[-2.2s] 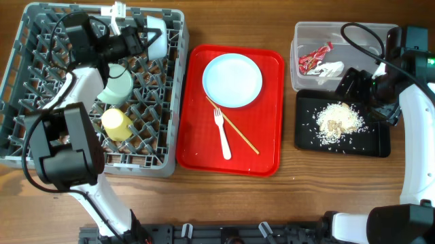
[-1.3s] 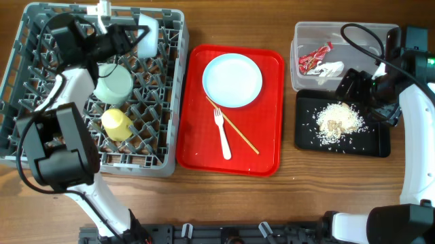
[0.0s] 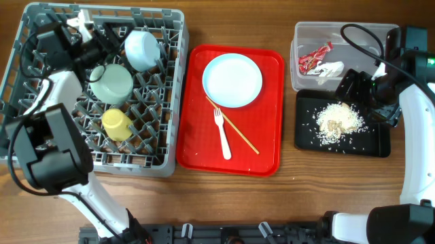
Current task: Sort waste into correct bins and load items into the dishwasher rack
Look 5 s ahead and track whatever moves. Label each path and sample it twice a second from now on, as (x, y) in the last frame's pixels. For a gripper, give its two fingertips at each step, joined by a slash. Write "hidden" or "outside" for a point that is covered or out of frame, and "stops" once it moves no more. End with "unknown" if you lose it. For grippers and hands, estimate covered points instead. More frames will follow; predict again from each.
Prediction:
white plastic fork: (222, 134) (222, 134) (222, 134) (222, 134) (222, 134) (222, 134) (222, 134) (222, 134) (222, 134) (187, 103) (166, 90)
robot's left gripper: (123, 39)/(132, 27) (95, 36)/(102, 22) (150, 81)/(179, 67) (198, 113)/(232, 110) (198, 130)/(226, 125) (209, 133)/(225, 131) (219, 134)/(225, 134) (221, 133)/(223, 133) (222, 132)/(222, 132) (197, 99)/(197, 99) (163, 80)/(165, 80)

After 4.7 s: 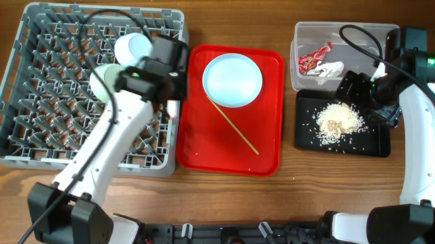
white plastic fork: (173, 91) (162, 89) (169, 110) stops
wooden chopstick: (232, 125) (232, 125) (232, 125) (232, 125) (231, 127) (223, 124) (215, 120) (199, 108) (165, 75) (166, 92) (166, 94)
light blue plate: (232, 80) (232, 80) (232, 80) (232, 80) (232, 80) (236, 78) (239, 77) stops
robot's left gripper: (171, 84)/(172, 84) (154, 80)/(173, 82) (195, 87)/(220, 87) (225, 125)/(247, 121) (223, 134)/(239, 131) (226, 137)/(230, 136) (225, 135)/(225, 135) (205, 115)/(205, 115) (162, 79)/(162, 79) (156, 77)/(175, 79) (224, 62)/(248, 76)

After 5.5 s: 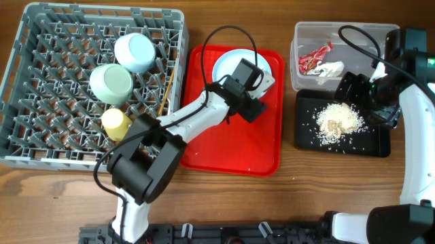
light blue plate: (242, 75) (235, 84) (222, 88) (224, 85) (211, 64) (176, 34) (165, 40) (173, 53) stops
robot's left gripper: (244, 90)/(261, 109) (240, 111)/(245, 117) (243, 112)/(243, 112) (243, 110)/(243, 110) (240, 82)/(240, 82) (193, 38)/(193, 38) (174, 30)/(174, 30) (177, 40)/(177, 40) (144, 45)/(158, 37) (121, 95)/(154, 84) (123, 108)/(158, 101)
robot's right gripper: (336, 99)/(371, 117) (336, 99)/(371, 117) (336, 99)/(371, 117) (336, 99)/(371, 117) (336, 99)/(371, 117) (336, 99)/(371, 117) (336, 99)/(371, 117) (336, 99)/(371, 117) (333, 91)/(367, 108) (307, 60)/(342, 67) (311, 79)/(347, 85)

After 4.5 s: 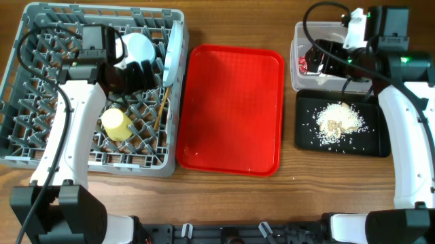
robot's left gripper: (122, 92)/(155, 81) (122, 108)/(157, 100) (122, 126)/(161, 128) (118, 135)/(157, 138) (118, 139)/(158, 142) (119, 139)/(158, 142) (119, 139)/(158, 142) (119, 139)/(158, 142) (119, 139)/(158, 142) (119, 139)/(158, 142) (116, 136)/(153, 136)
robot's right gripper: (307, 58)/(342, 64) (311, 77)/(346, 83) (331, 115)/(373, 121) (334, 118)/(376, 124) (337, 125)/(382, 129) (334, 121)/(378, 120) (326, 117)/(368, 115) (310, 124)/(346, 123) stops

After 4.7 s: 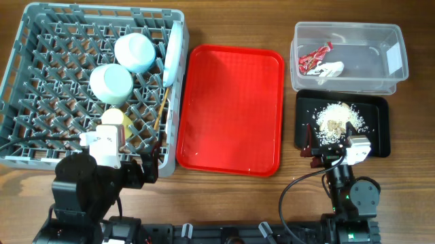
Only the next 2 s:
robot's left gripper: (118, 141)/(157, 143) (117, 130)/(153, 131) (114, 122)/(151, 125) (119, 128)/(155, 130) (119, 128)/(155, 130)

